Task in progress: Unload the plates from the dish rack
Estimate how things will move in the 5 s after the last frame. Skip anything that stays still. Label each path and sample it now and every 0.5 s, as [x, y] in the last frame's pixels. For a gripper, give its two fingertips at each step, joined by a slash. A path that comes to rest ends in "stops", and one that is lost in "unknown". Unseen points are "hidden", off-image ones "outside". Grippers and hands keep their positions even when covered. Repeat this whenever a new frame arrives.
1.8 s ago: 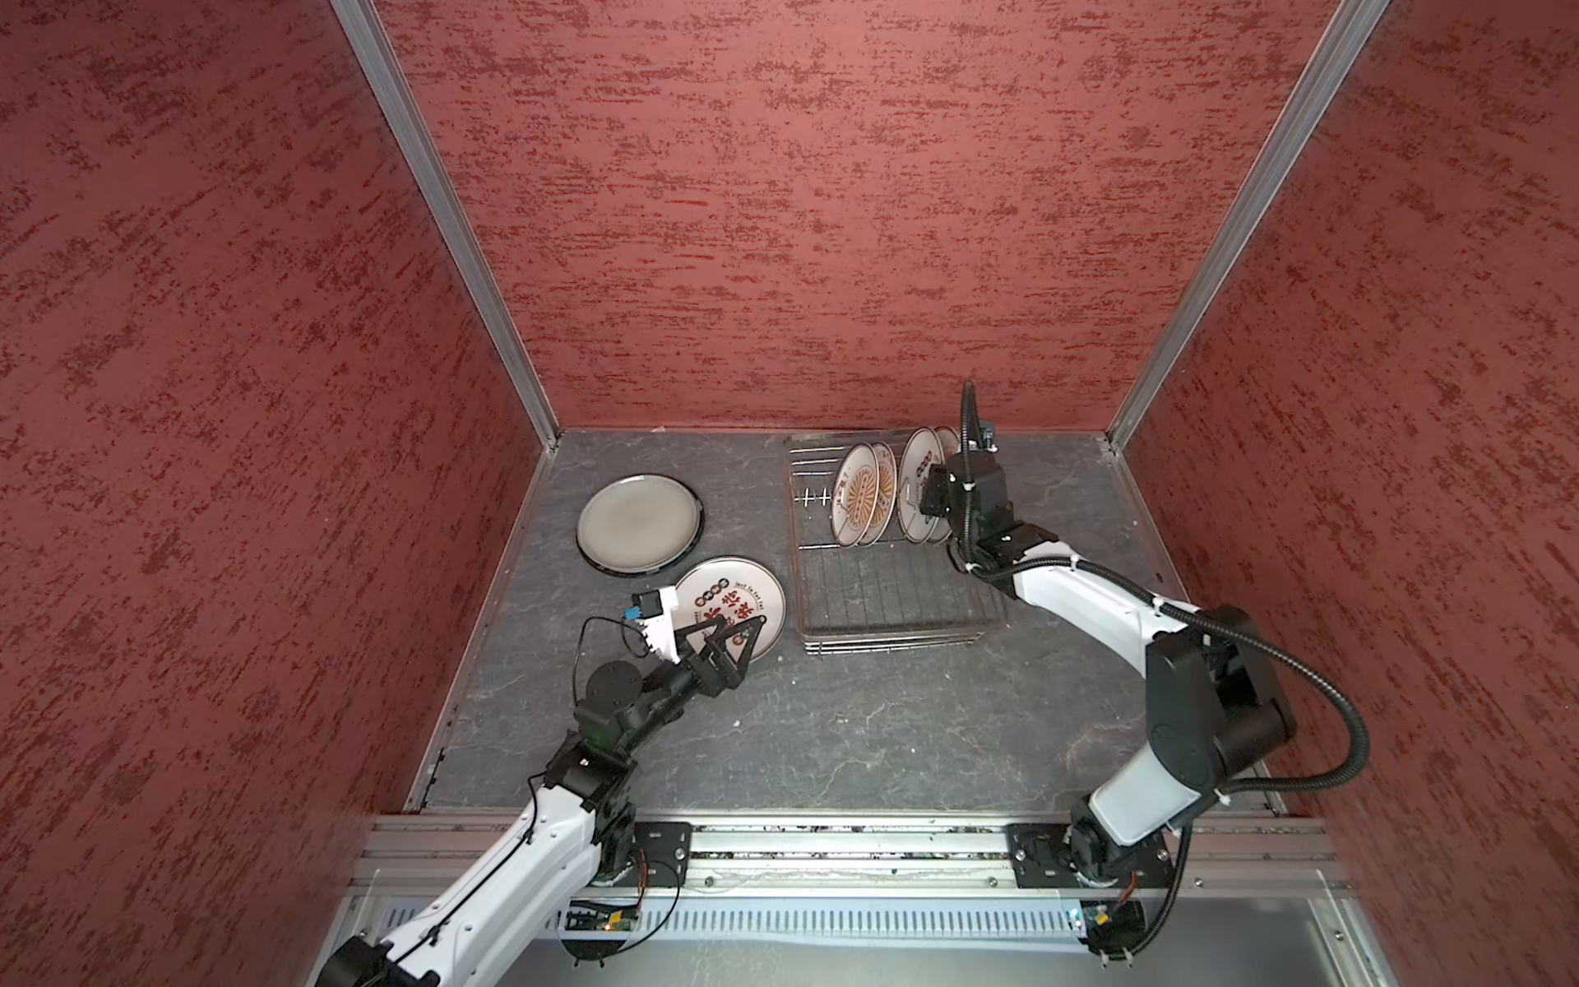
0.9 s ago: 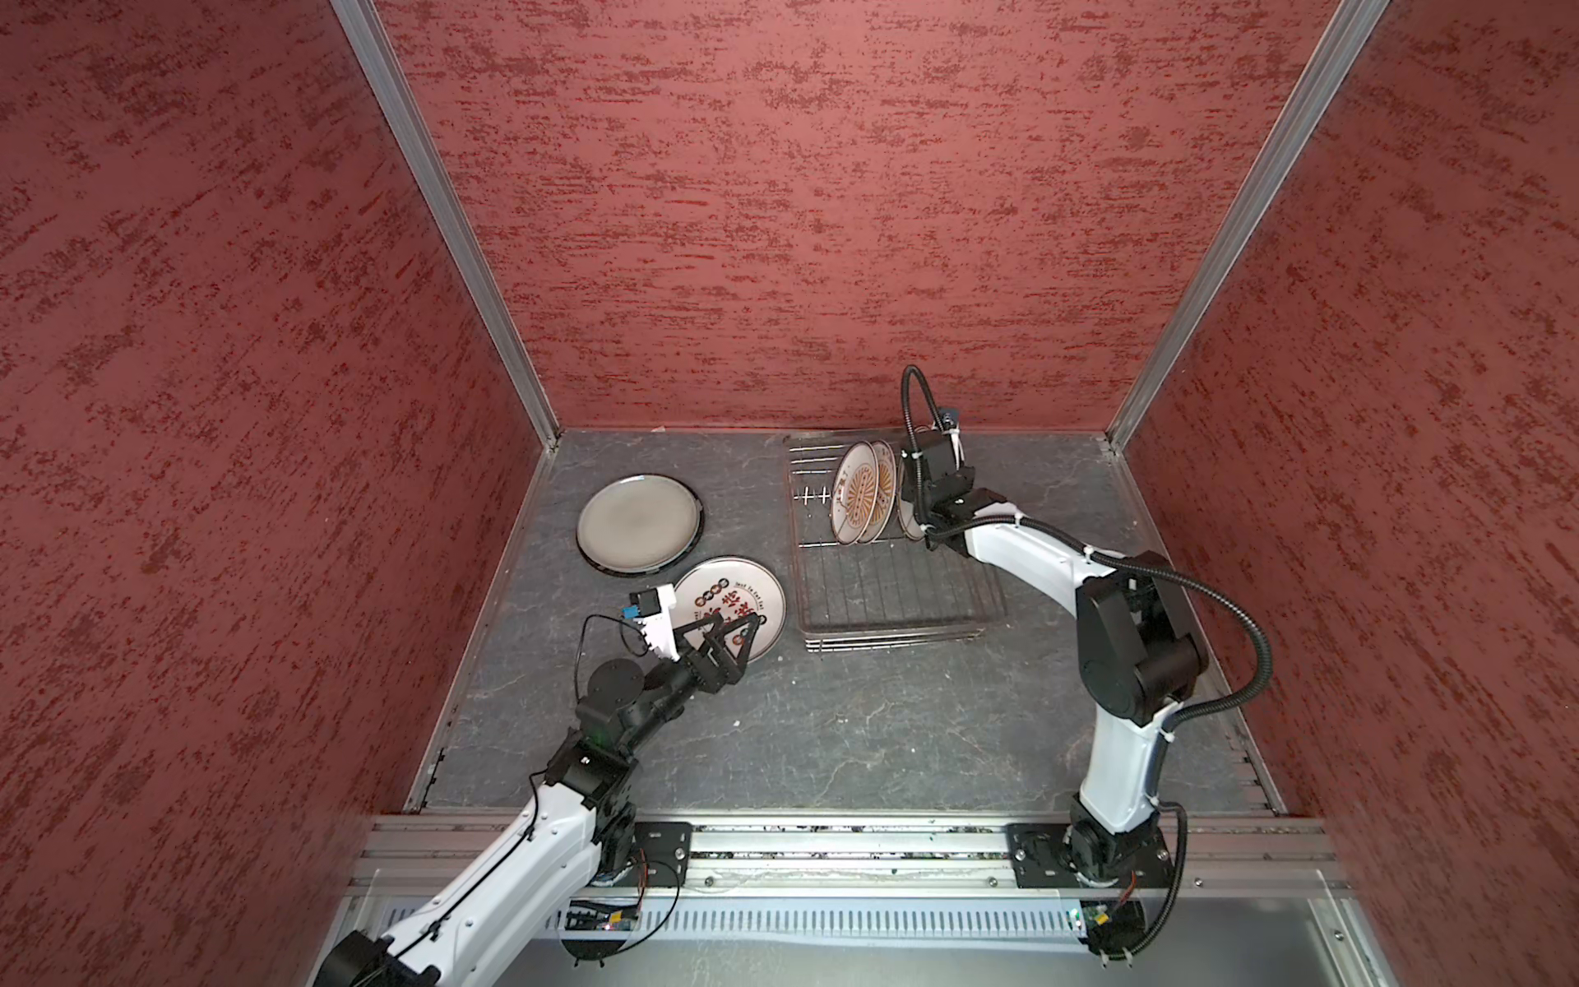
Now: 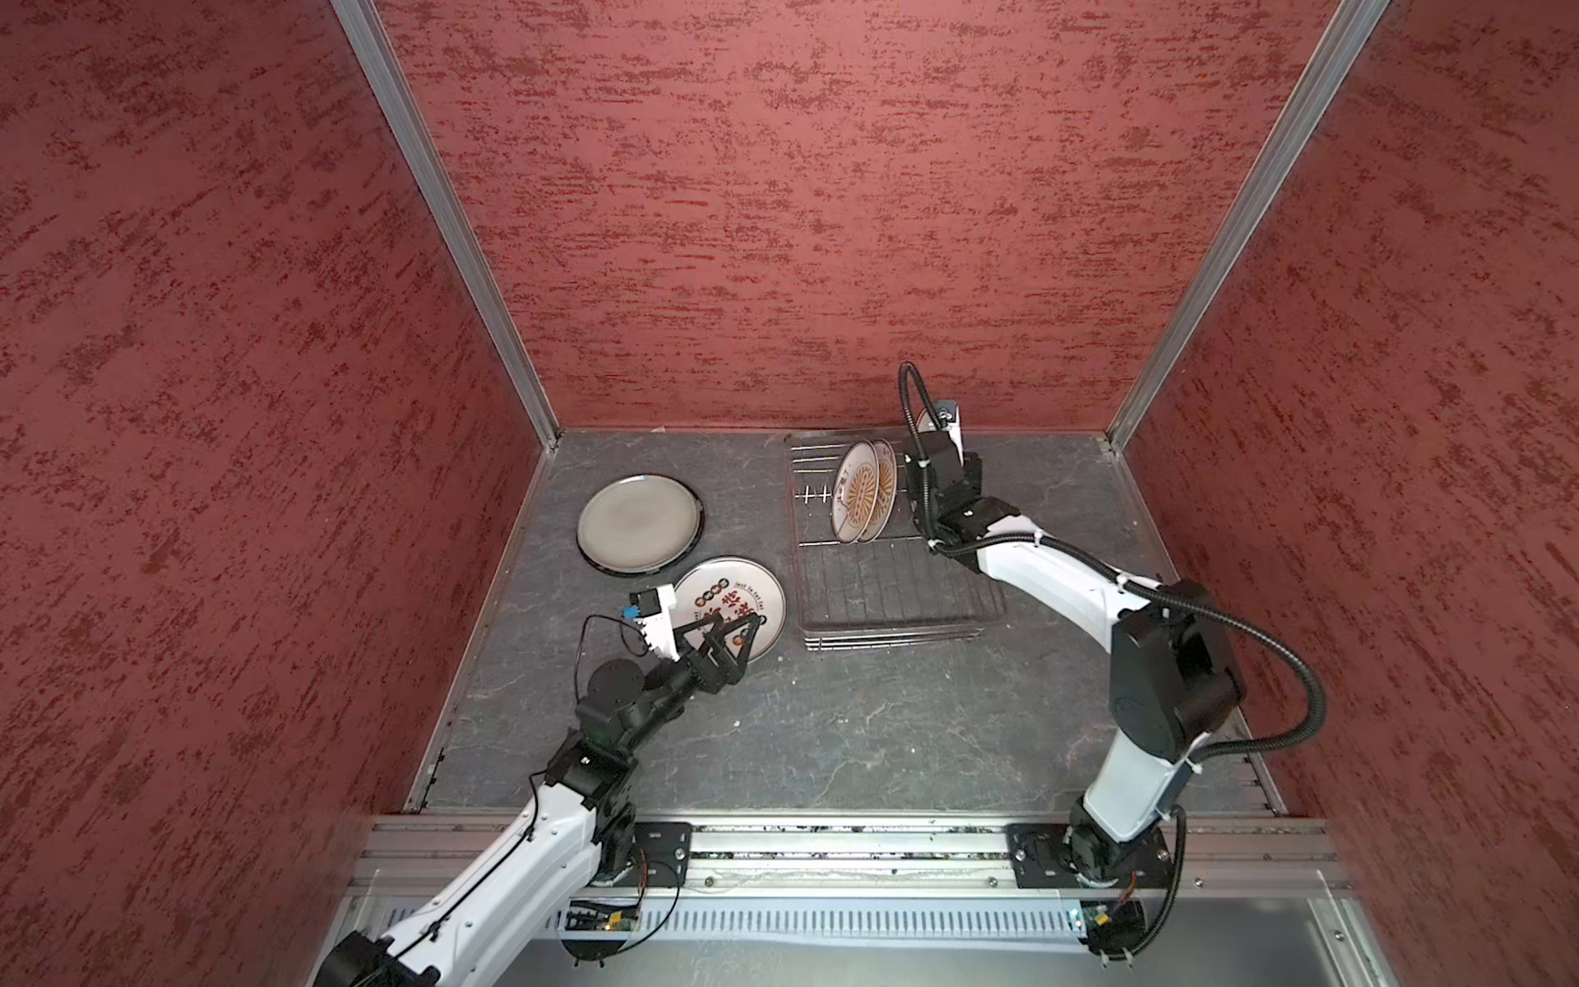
white plate with red characters: [923, 479] [933, 469] [940, 503] [905, 538] [867, 580] [847, 605] [835, 618] [823, 623] [819, 626] [814, 627] [790, 606]
robot's left gripper: [722, 616]/[757, 618] [723, 616]/[758, 619] [729, 616]/[763, 626] [734, 615]/[767, 630] [733, 614]/[762, 641] [744, 620]/[767, 661] [781, 652]/[794, 685] [779, 653]/[782, 657] [778, 652]/[780, 654] [777, 653]/[779, 655] [755, 641]/[757, 642]
robot's right gripper: [946, 453]/[951, 453] [964, 468]/[970, 468] [971, 502]/[976, 503] [949, 534]/[954, 534] [899, 566]/[902, 563] [892, 582]/[894, 579] [874, 599]/[875, 595] [859, 594]/[859, 590] [853, 611]/[858, 582] [850, 611]/[863, 562] [864, 606]/[881, 561]

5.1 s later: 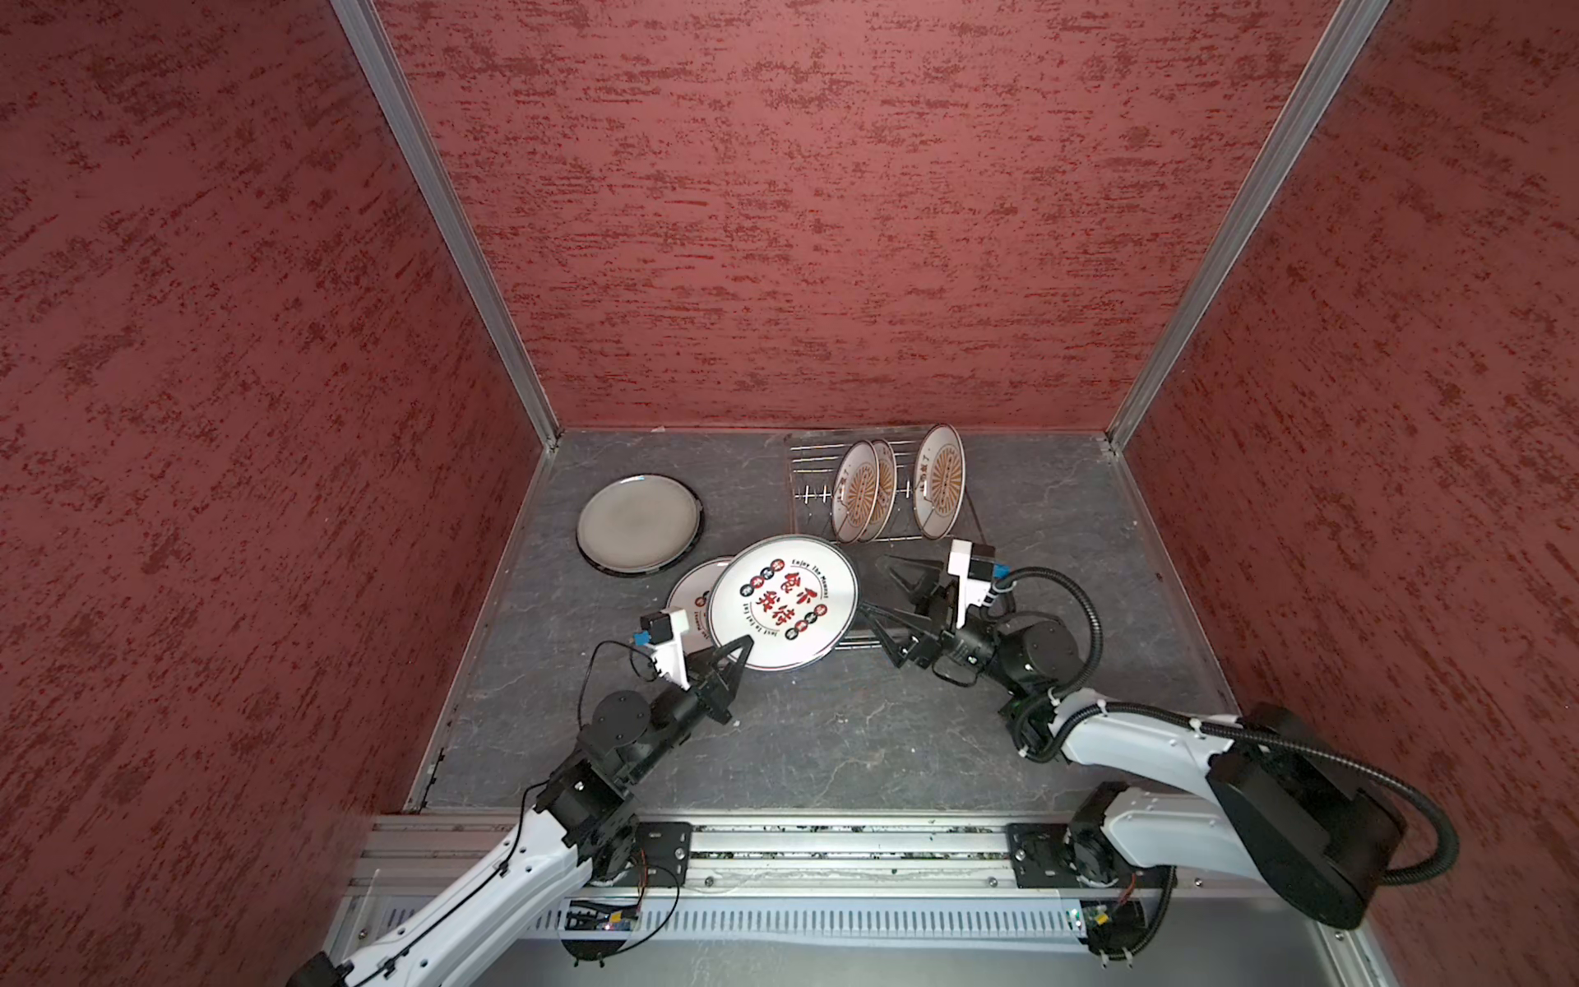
white plate with red characters: [785, 602] [743, 585] [698, 575] [704, 589] [710, 603] [713, 611] [713, 609] [715, 609] stops
robot's left gripper: [749, 640]/[751, 640] [718, 629]/[720, 629] [685, 626]/[687, 624] [699, 648]/[701, 645] [699, 654]/[701, 651] [699, 656]/[700, 653] [699, 655]/[706, 640] [688, 651]/[700, 624] [698, 662]/[714, 631] [702, 668]/[725, 625] [699, 648]/[723, 615]
robot's right gripper: [860, 605]/[877, 561] [819, 586]/[843, 545] [768, 582]/[805, 545] [754, 595]/[797, 558] [750, 598]/[794, 561] [749, 599]/[794, 561] [748, 601]/[793, 562] [748, 600]/[792, 561] [746, 601]/[791, 562] [752, 604]/[797, 565] [781, 591]/[831, 558]

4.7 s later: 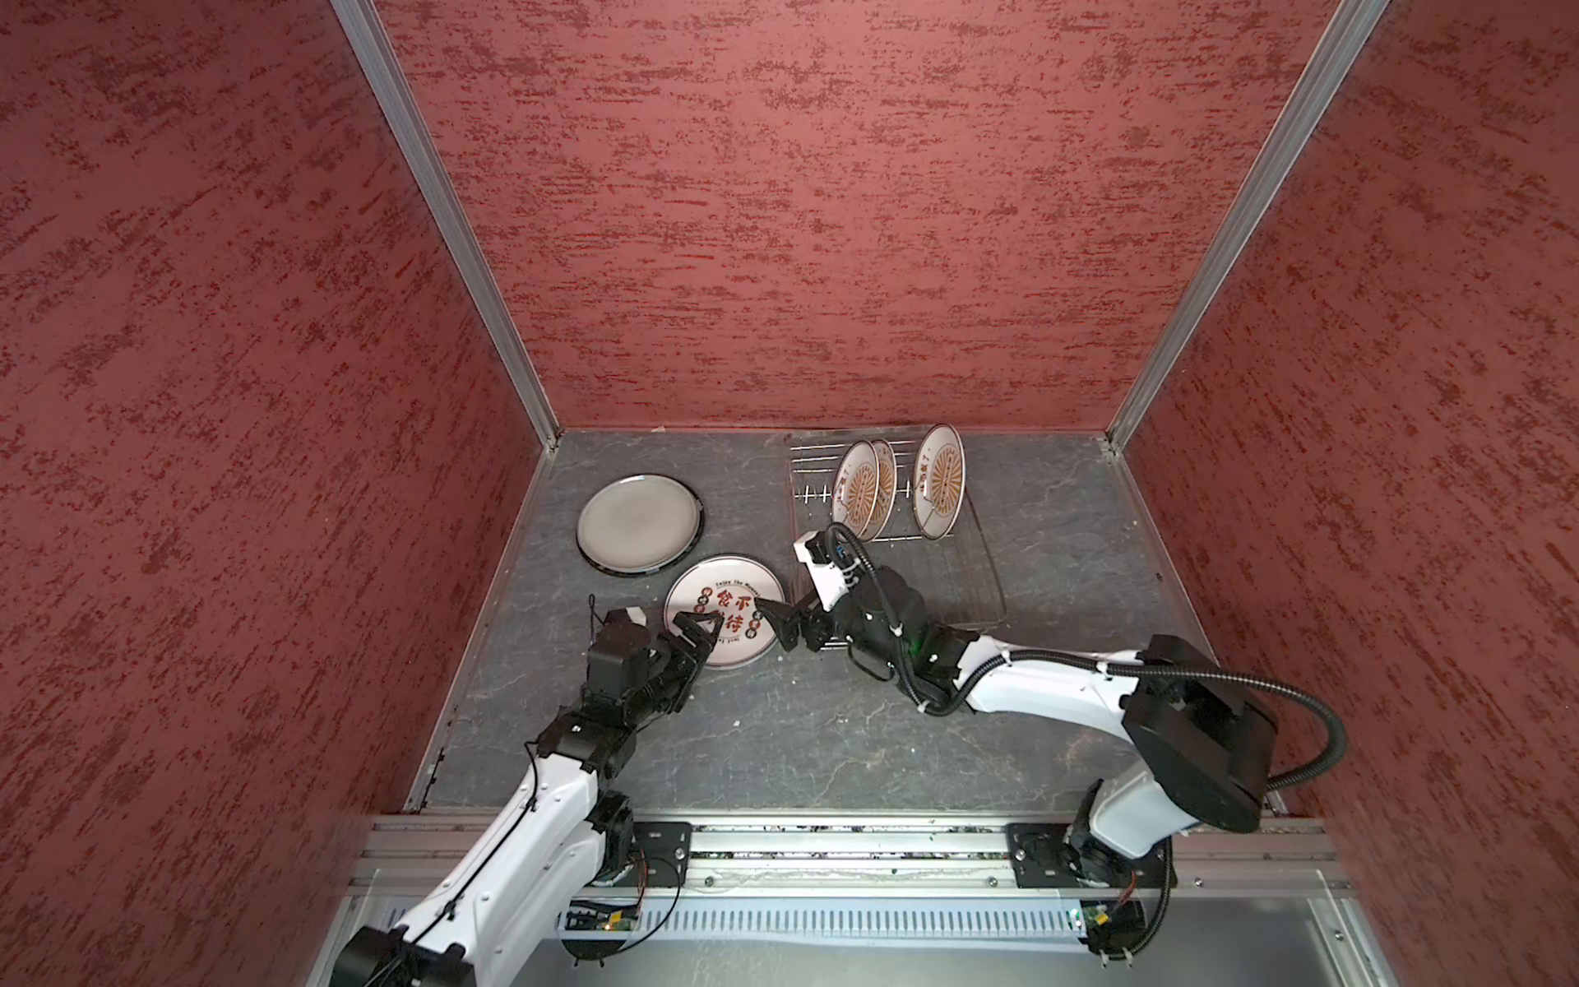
white plate with orange sunburst: [940, 481] [940, 481] [940, 481] [940, 481] [940, 481] [937, 481] [936, 481] [936, 479] [950, 471] [960, 474] [917, 505]
robot's left gripper: [697, 663]/[721, 618] [714, 641]/[741, 625] [735, 630]/[765, 631] [743, 621]/[771, 632] [727, 614]/[751, 635] stops
robot's right gripper: [756, 602]/[802, 563] [810, 574]/[864, 548] [939, 504]/[997, 508] [949, 449]/[1002, 459] [963, 465]/[985, 467] [963, 465]/[975, 466] [964, 466]/[968, 466] [959, 462]/[963, 462] [977, 457]/[981, 457] [1013, 480]/[1018, 480] [962, 511]/[966, 510]

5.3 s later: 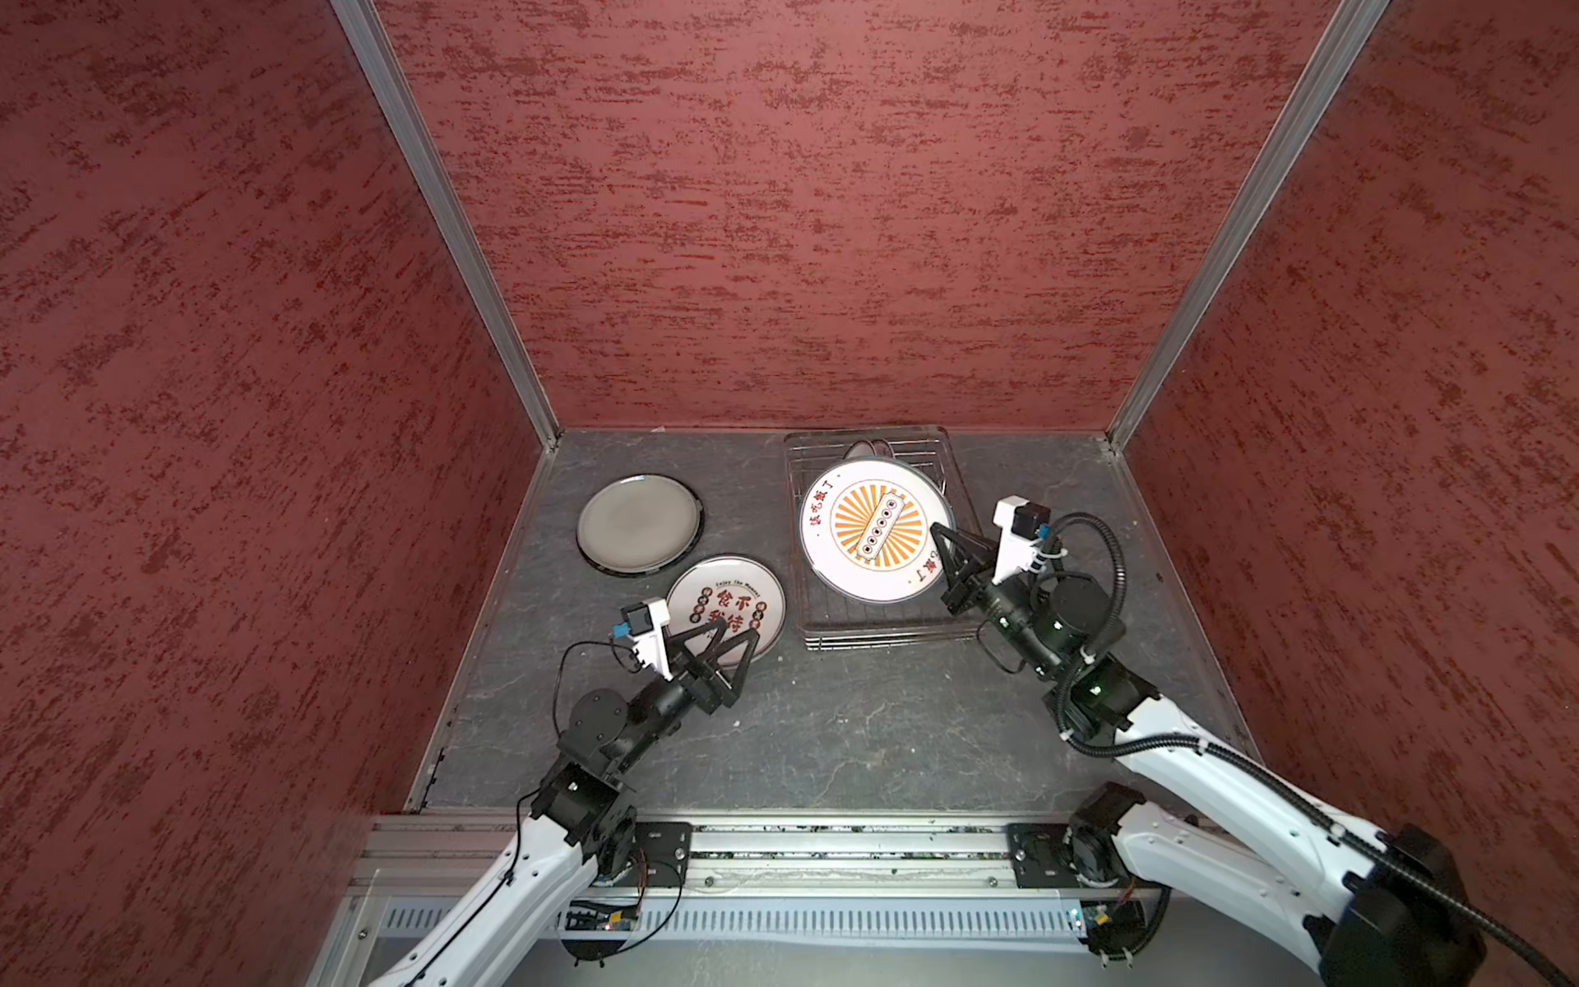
white plate with orange sunburst: [876, 531] [839, 580] [824, 601] [814, 611] [808, 609] [796, 604] [762, 588] [725, 583] [719, 590] [720, 601] [719, 606]
robot's left gripper: [726, 622]/[756, 634] [740, 620]/[767, 643] [752, 630]/[769, 648] [764, 642]/[769, 646] [761, 639]/[763, 640] [755, 641]/[757, 642] [729, 632]/[731, 632] [703, 630]/[704, 628] [688, 649]/[690, 647] [696, 654]/[697, 651] [698, 652]/[703, 643]
robot's right gripper: [931, 527]/[934, 526] [890, 567]/[892, 565] [885, 577]/[887, 575] [867, 590]/[869, 587] [854, 579]/[856, 576] [830, 591]/[858, 548] [833, 590]/[866, 547] [819, 598]/[852, 555] [790, 592]/[826, 551] [776, 598]/[816, 557] [760, 608]/[799, 565]

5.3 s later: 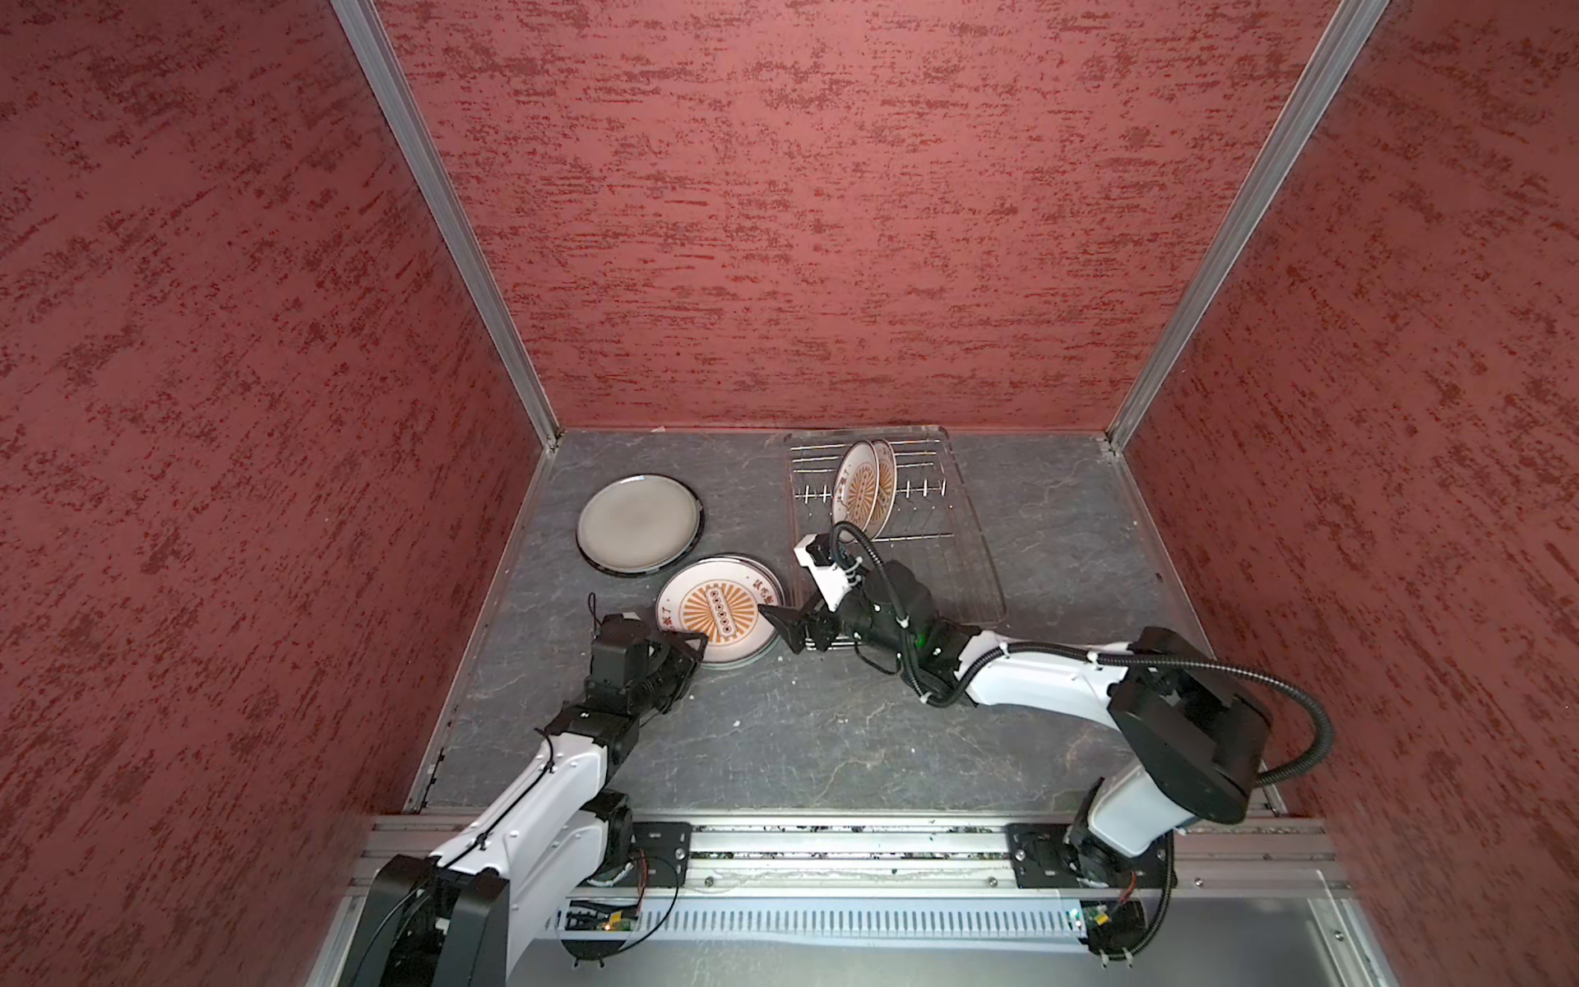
robot's left gripper: [697, 653]/[706, 637] [686, 653]/[705, 619] [692, 661]/[712, 629] [684, 658]/[705, 620] [700, 643]/[730, 618] [721, 627]/[757, 620] [744, 614]/[777, 632] stops
robot's right gripper: [759, 609]/[799, 564] [760, 606]/[802, 563] [761, 604]/[804, 561] [767, 603]/[810, 561] [812, 580]/[864, 550] [884, 526]/[936, 523] [884, 493]/[917, 492] [862, 467]/[887, 467] [865, 468]/[881, 468] stops

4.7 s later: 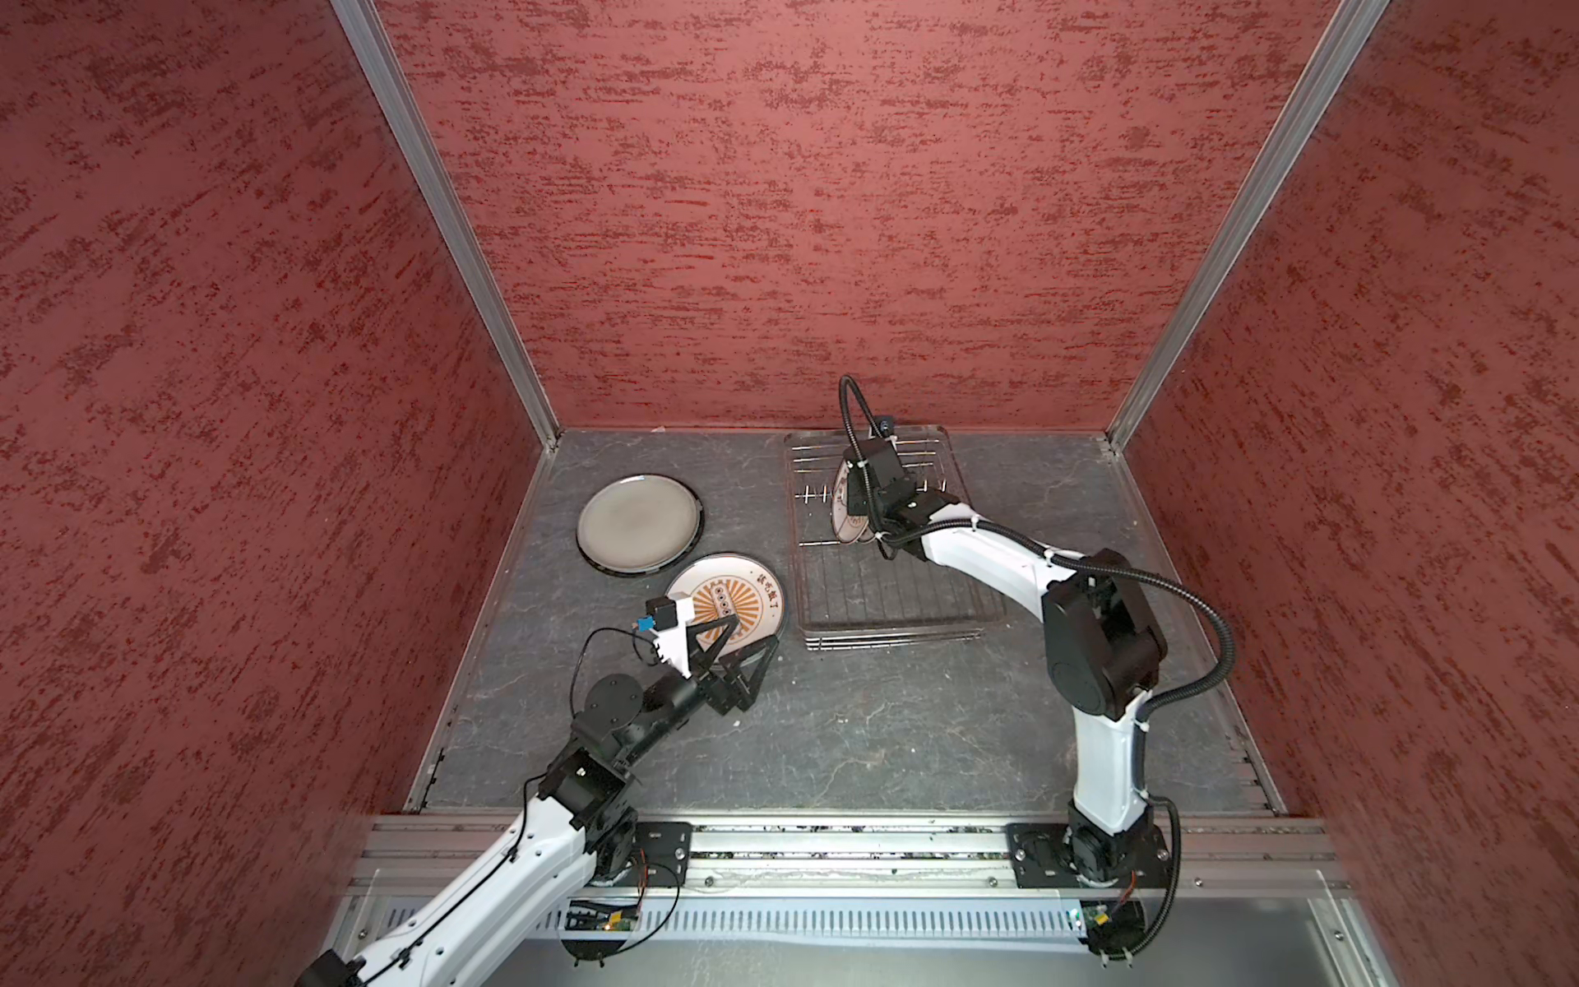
white plate with orange sunburst: [854, 493] [854, 493] [854, 493] hidden [866, 486] [868, 500] [853, 533] [828, 570] [809, 595] stops
robot's right gripper: [872, 476]/[880, 476] [875, 469]/[888, 469] [875, 476]/[883, 476] [867, 470]/[871, 470] [881, 466]/[885, 466] [893, 481]/[898, 481] [886, 514]/[890, 513] [861, 556]/[864, 554] [847, 572]/[848, 569] stops

